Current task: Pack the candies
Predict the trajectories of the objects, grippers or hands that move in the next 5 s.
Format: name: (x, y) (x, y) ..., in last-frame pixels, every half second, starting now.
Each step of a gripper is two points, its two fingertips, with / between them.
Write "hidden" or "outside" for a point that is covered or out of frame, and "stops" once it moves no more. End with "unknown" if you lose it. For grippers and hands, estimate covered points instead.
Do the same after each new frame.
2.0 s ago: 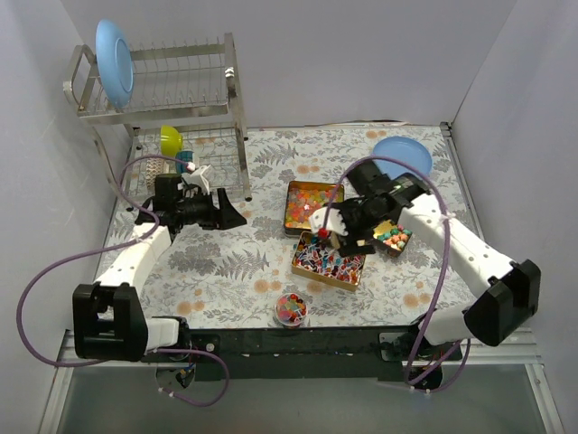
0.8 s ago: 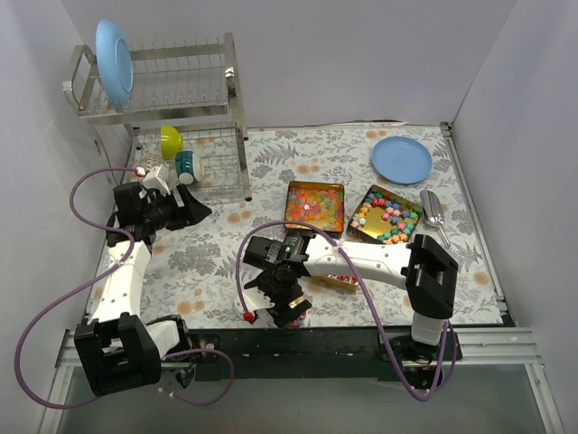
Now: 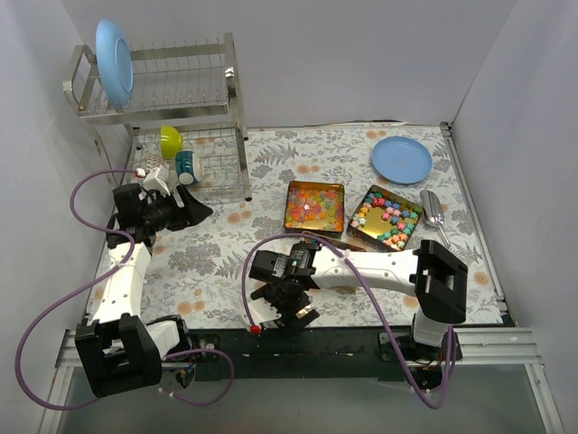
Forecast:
gold jar lid: (297, 313) (297, 313) hidden (297, 313) (297, 313) (297, 312) (296, 308) (297, 302) (298, 287) stops
clear candy jar: hidden hidden hidden (296, 315) (296, 315) (296, 314) (296, 312) (297, 305) (298, 290) stops
robot's left gripper: (195, 214)/(212, 210) (198, 216)/(214, 211) (208, 227)/(221, 226) (219, 229)/(231, 243) (228, 229)/(238, 253) (265, 283)/(259, 316) (289, 292)/(288, 325) (297, 285)/(306, 317) (299, 270)/(312, 300) (290, 277)/(303, 307) (292, 281)/(303, 307)
robot's right gripper: (302, 324)/(280, 300) (300, 325)/(280, 297) (302, 322)/(289, 305) (299, 309)/(295, 304) (297, 314)/(293, 309) (310, 292)/(306, 283) (319, 232)/(330, 200) (325, 219)/(340, 189) (329, 228)/(342, 198) (324, 256)/(326, 225) (316, 293)/(303, 263)

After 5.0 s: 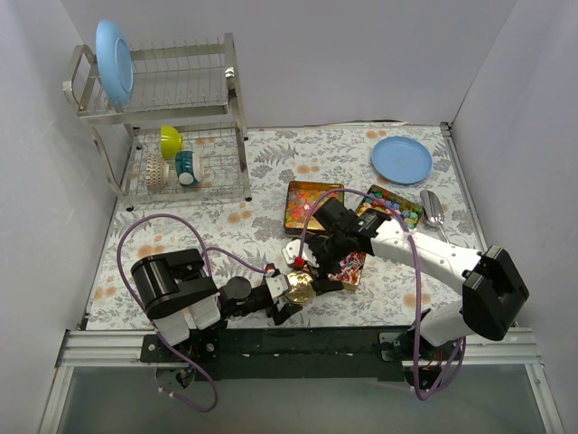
robot's right gripper: (316, 293)/(303, 264) (308, 300)/(292, 272) (310, 299)/(297, 272) (326, 309)/(319, 278) (317, 295)/(306, 265) (320, 298)/(303, 270) (331, 312)/(316, 283) (315, 292)/(301, 264) (319, 294)/(303, 267) (337, 308)/(324, 280) (321, 281)/(306, 254)

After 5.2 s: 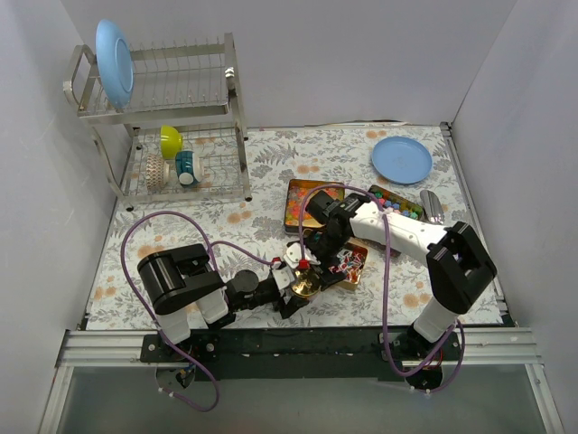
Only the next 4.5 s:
robot's left gripper: (298, 275)/(309, 300) (298, 275)/(309, 300) (298, 275)/(309, 301) (298, 276)/(309, 301) (299, 275)/(310, 300) (298, 274)/(309, 299) (300, 276)/(310, 302) (300, 277)/(309, 302) (295, 275)/(307, 305) (287, 258)/(299, 293)
robot's right gripper: (321, 290)/(300, 265) (317, 290)/(298, 269) (313, 294)/(302, 268) (308, 294)/(308, 268) (315, 289)/(305, 259) (315, 293)/(296, 268) (313, 296)/(301, 270) (308, 298)/(307, 272) (312, 291)/(310, 262) (330, 244)/(345, 220)

